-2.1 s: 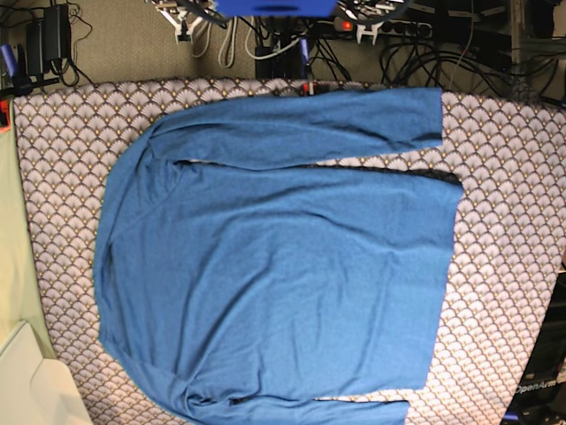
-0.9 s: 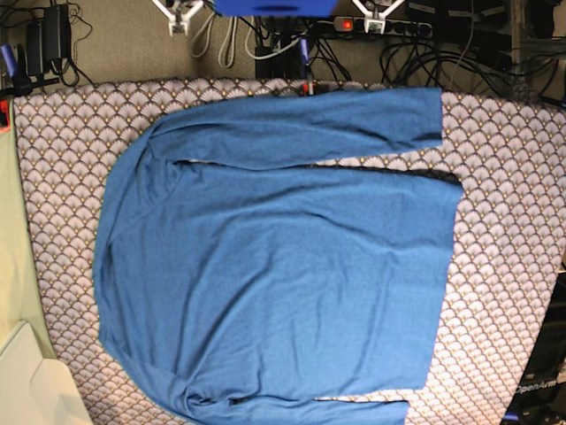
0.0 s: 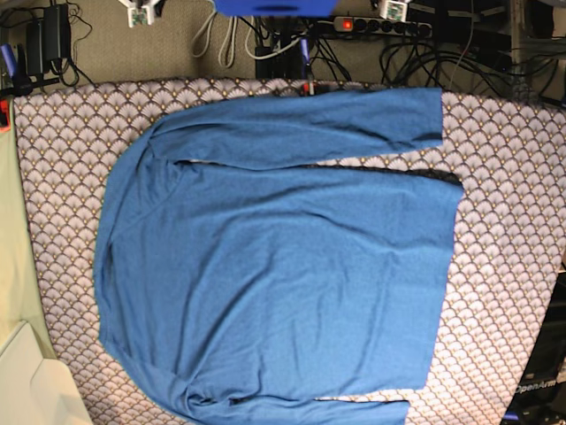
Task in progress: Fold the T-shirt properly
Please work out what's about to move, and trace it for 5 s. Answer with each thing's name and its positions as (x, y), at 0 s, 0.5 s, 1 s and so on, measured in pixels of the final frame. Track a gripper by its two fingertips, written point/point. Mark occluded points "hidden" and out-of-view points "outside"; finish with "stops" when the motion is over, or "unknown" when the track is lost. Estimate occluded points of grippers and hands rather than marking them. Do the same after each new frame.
robot's left gripper: (375, 10)/(374, 9) (397, 22)/(396, 22) (431, 39)/(395, 35) (471, 66)/(439, 71) (469, 86)/(438, 92) (468, 102)/(438, 110) (444, 98)/(414, 105) (431, 104)/(429, 104) (433, 104)/(432, 104) (434, 104)/(432, 104) (436, 113)/(434, 114)
robot's right gripper: (159, 13)/(158, 14) (147, 33)/(145, 33) (145, 50)/(126, 54) (146, 84)/(126, 88) (145, 89)/(125, 94) (144, 88)/(124, 93) (144, 87)/(124, 92) (143, 87)/(124, 93) (143, 103)/(123, 108) (163, 133)/(136, 142) (155, 133)/(129, 138)

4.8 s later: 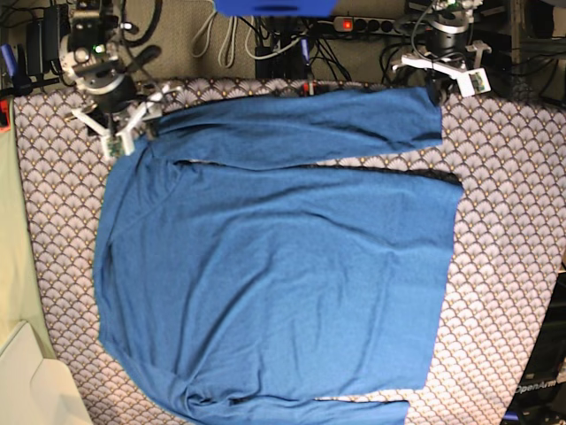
blue long-sleeved T-shirt: (272, 261) (272, 262) (272, 263) (272, 264) (271, 272) (270, 281) (270, 285) stops
robot's left gripper: (434, 105)/(433, 106) (436, 116)/(435, 116) (437, 116)/(435, 116) (438, 126)/(436, 126) (460, 158)/(459, 159) (464, 200)/(462, 201) (462, 210)/(460, 210) (470, 228)/(469, 229) (466, 223)/(465, 224) (468, 228)/(464, 230) (465, 225)/(458, 229)
robot's right gripper: (155, 136)/(129, 142) (156, 131)/(131, 136) (152, 140)/(149, 141) (149, 137)/(148, 138) (145, 148)/(144, 149) (136, 195)/(135, 195) (141, 197)/(140, 198) (157, 223)/(156, 224) (160, 232)/(159, 232) stops

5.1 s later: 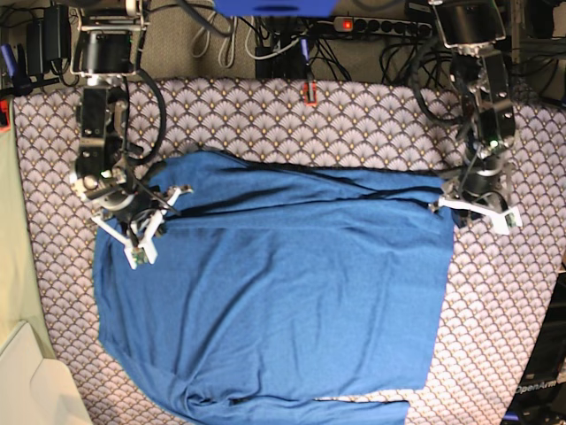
robot's left gripper: (467, 221)/(456, 227) (470, 209)/(453, 217) (495, 194)/(468, 208) (479, 190)/(452, 204) (465, 203)/(436, 215) (458, 199)/(430, 211) (447, 200)/(437, 205) (440, 206)/(438, 207) stops
robot's right gripper: (164, 229)/(163, 230) (175, 220)/(151, 227) (167, 201)/(143, 210) (159, 194)/(135, 200) (160, 194)/(135, 200) (160, 193)/(135, 200) (160, 193)/(135, 200) (160, 193)/(135, 200) (159, 196)/(128, 204) (173, 176)/(140, 185) (178, 176)/(146, 184)

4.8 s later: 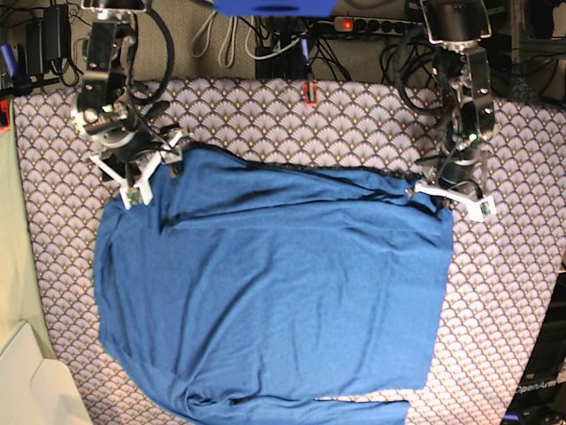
blue long-sleeved T-shirt: (271, 289) (271, 289) (271, 289) (271, 289) (270, 289) (270, 290) (269, 297) (269, 305) (269, 313) (270, 321) (270, 327)
robot's left gripper: (437, 206)/(434, 207) (438, 205)/(436, 206) (438, 205)/(436, 206) (438, 205)/(436, 206) (438, 205)/(436, 206) (440, 208)/(438, 209) (444, 222)/(442, 222) (451, 245)/(449, 246) (450, 257)/(448, 258) (447, 276)/(445, 277) (448, 304)/(446, 305)
robot's right gripper: (178, 171)/(146, 179) (178, 176)/(150, 182) (160, 183)/(128, 188) (164, 184)/(132, 188) (149, 191)/(147, 191) (152, 201)/(149, 201) (163, 218)/(161, 218) (148, 242)/(146, 242) (148, 257)/(145, 258) (158, 275)/(156, 276) (150, 297)/(148, 298)

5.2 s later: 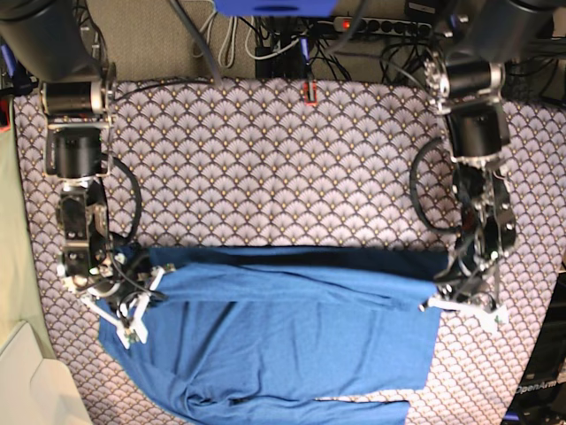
robot's left gripper: (445, 308)/(443, 309) (446, 312)/(444, 313) (446, 311)/(444, 312) (463, 292)/(449, 300) (484, 296)/(470, 305) (481, 272)/(457, 286) (468, 259)/(442, 275) (460, 264)/(434, 279) (456, 253)/(431, 268) (446, 259)/(428, 270) (439, 263)/(432, 268)
robot's right gripper: (150, 300)/(148, 300) (157, 302)/(155, 302) (157, 303)/(156, 304) (162, 298)/(137, 304) (112, 296)/(87, 298) (124, 279)/(89, 286) (131, 264)/(97, 269) stops

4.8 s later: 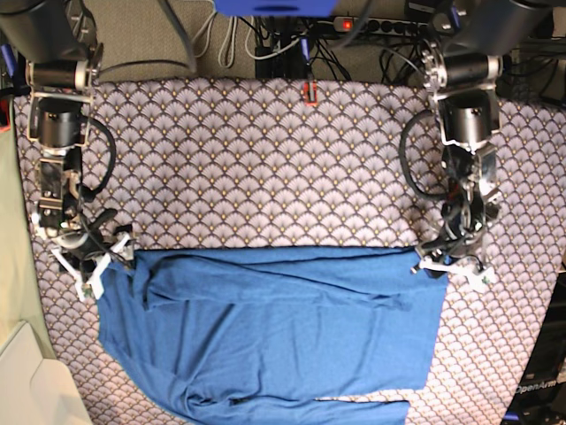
blue long-sleeved T-shirt: (271, 328) (271, 328) (271, 328) (271, 326) (272, 310) (273, 293) (273, 276) (274, 257) (274, 242) (275, 230) (276, 219)
robot's left gripper: (444, 261)/(426, 272) (436, 264)/(434, 265) (438, 263)/(436, 265) (444, 261)/(442, 262) (447, 258)/(444, 259) (454, 232)/(452, 233) (461, 205)/(458, 206) (465, 186)/(463, 187) (473, 172)/(470, 173) (482, 147)/(480, 148) (484, 139)/(482, 139)
robot's right gripper: (133, 264)/(99, 270) (133, 264)/(99, 270) (123, 266)/(108, 268) (107, 262)/(105, 262) (108, 238)/(106, 239) (95, 216)/(93, 217) (99, 190)/(97, 191) (93, 168)/(91, 169) (92, 149)/(90, 150) (94, 142)/(92, 143) (96, 132)/(93, 133)

